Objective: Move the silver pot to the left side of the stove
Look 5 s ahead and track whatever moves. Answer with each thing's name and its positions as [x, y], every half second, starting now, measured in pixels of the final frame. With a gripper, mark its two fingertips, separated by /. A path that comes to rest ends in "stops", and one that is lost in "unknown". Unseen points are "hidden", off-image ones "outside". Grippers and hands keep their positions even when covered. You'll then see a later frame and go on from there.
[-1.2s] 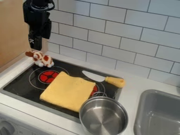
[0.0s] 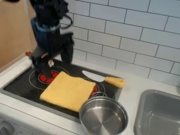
silver pot: [103, 118] [103, 118] [103, 118] [103, 118] [103, 118] [103, 117] [102, 110] [101, 104] [79, 90] [51, 74] [31, 68]
black robot gripper: [48, 79]/[67, 64] [54, 100]/[81, 91] [68, 116]/[97, 109] [72, 120]/[96, 116] [74, 123]/[91, 121] [75, 124]/[87, 123] [76, 119]/[86, 117] [76, 115]/[84, 111] [56, 102]/[62, 98] [31, 88]/[35, 84] [13, 83]/[17, 79]

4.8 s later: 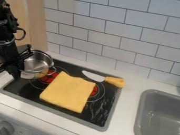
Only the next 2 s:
silver pot: [34, 65] [26, 72] [22, 77] [20, 77] [19, 77]
black robot gripper: [16, 79]/[19, 76] [9, 88]/[12, 84] [5, 94]/[9, 89] [2, 96]/[14, 83] [1, 93]/[17, 77]

